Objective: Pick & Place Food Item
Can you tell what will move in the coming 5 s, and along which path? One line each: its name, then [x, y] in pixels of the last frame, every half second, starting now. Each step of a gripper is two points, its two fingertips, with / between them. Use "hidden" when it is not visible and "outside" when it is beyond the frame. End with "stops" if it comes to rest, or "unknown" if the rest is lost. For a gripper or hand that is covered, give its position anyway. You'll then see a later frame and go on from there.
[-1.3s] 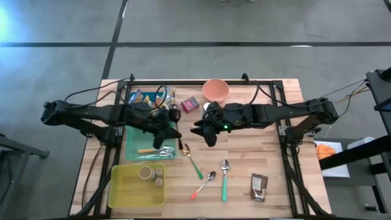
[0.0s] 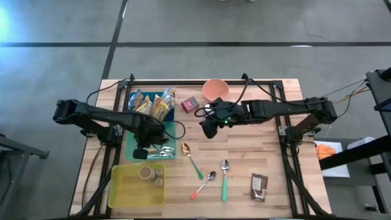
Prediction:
robot's left gripper: [147, 146]/[147, 146] [147, 150]/[147, 150] [149, 152]/[149, 152] [149, 152]/[149, 152] [149, 151]/[149, 153] [149, 153]/[149, 155] [145, 146]/[147, 157] [153, 143]/[155, 155] [163, 131]/[167, 141] [164, 127]/[168, 138] [163, 127]/[167, 137]
robot's right gripper: [200, 124]/[206, 119] [200, 124]/[206, 119] [200, 126]/[206, 121] [200, 127]/[206, 122] [200, 128]/[206, 123] [200, 128]/[206, 123] [200, 128]/[206, 123] [206, 115]/[212, 111] [206, 109]/[213, 106] [205, 107]/[212, 104] [204, 108]/[211, 104]

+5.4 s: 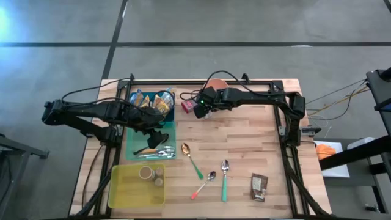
robot's right gripper: [203, 108]/[210, 105] [201, 108]/[208, 105] [201, 108]/[208, 105] [202, 105]/[209, 102] [212, 100]/[220, 96] [214, 106]/[222, 103] [217, 112]/[230, 108] [217, 116]/[232, 111] [207, 123]/[220, 115] [202, 128]/[214, 119] [206, 119]/[218, 112]

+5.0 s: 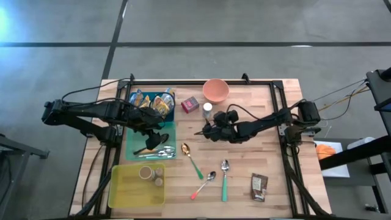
clear shaker with white cap: [207, 111] [207, 111] [207, 111] [207, 111] [207, 111] [208, 111] [207, 114] [199, 131] [191, 144] [188, 145] [188, 147]
robot's left gripper: [161, 129]/[165, 139] [161, 129]/[165, 139] [161, 129]/[165, 139] [161, 129]/[165, 139] [161, 129]/[165, 139] [161, 129]/[165, 139] [161, 129]/[165, 139] [165, 128]/[169, 139] [178, 130]/[179, 142] [184, 133]/[185, 143] [188, 135]/[189, 145]
robot's right gripper: [206, 119]/[218, 112] [204, 121]/[215, 113] [204, 113]/[216, 107] [203, 113]/[215, 108] [200, 111]/[213, 105] [202, 108]/[212, 104] [201, 112]/[206, 109] [191, 130]/[193, 125] [182, 151]/[182, 145] [179, 150]/[178, 143] [179, 152]/[178, 146]

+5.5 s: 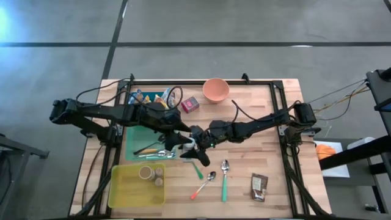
robot's left gripper: [192, 132]/[192, 142] [191, 136]/[191, 146] [190, 136]/[190, 147] [188, 139]/[187, 149] [188, 139]/[188, 149] [189, 136]/[189, 146] [189, 136]/[189, 146] [189, 136]/[189, 148] [191, 139]/[190, 147] [190, 142]/[189, 149] [190, 143]/[189, 149]
robot's right gripper: [180, 156]/[178, 149] [179, 156]/[178, 149] [179, 156]/[178, 150] [179, 156]/[178, 149] [179, 155]/[178, 149] [179, 155]/[178, 149] [178, 157]/[177, 151] [176, 154]/[176, 147] [176, 153]/[175, 146] [176, 152]/[175, 145] [176, 155]/[174, 142]

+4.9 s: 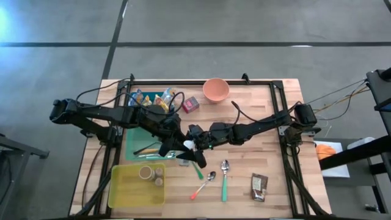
clear shaker with white cap: [186, 153] [176, 153] [166, 152] [155, 156] [148, 172] [151, 183] [153, 192] [156, 195] [158, 196] stops
robot's left gripper: [190, 143]/[189, 149] [187, 140]/[186, 147] [175, 133]/[175, 140] [158, 149]/[155, 158] [151, 161]/[148, 172] [152, 179]/[147, 189] [157, 187]/[153, 197] [159, 191]/[156, 201] [161, 192]/[159, 202] [162, 192]/[160, 201] [161, 195]/[158, 206]

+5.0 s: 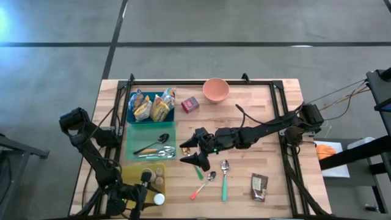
robot's left gripper: [161, 195]/[158, 206] [161, 194]/[157, 207] [156, 188]/[153, 202] [159, 171]/[156, 182] [160, 168]/[158, 178] [159, 170]/[156, 180] stops
robot's right gripper: [180, 159]/[180, 146] [180, 159]/[180, 147] [181, 156]/[184, 145] [198, 158]/[208, 153] [207, 171]/[221, 168] [213, 184]/[227, 180] [218, 185]/[227, 183] [220, 184]/[229, 182] [221, 183]/[230, 181] [222, 182]/[228, 181] [221, 181]/[222, 181]

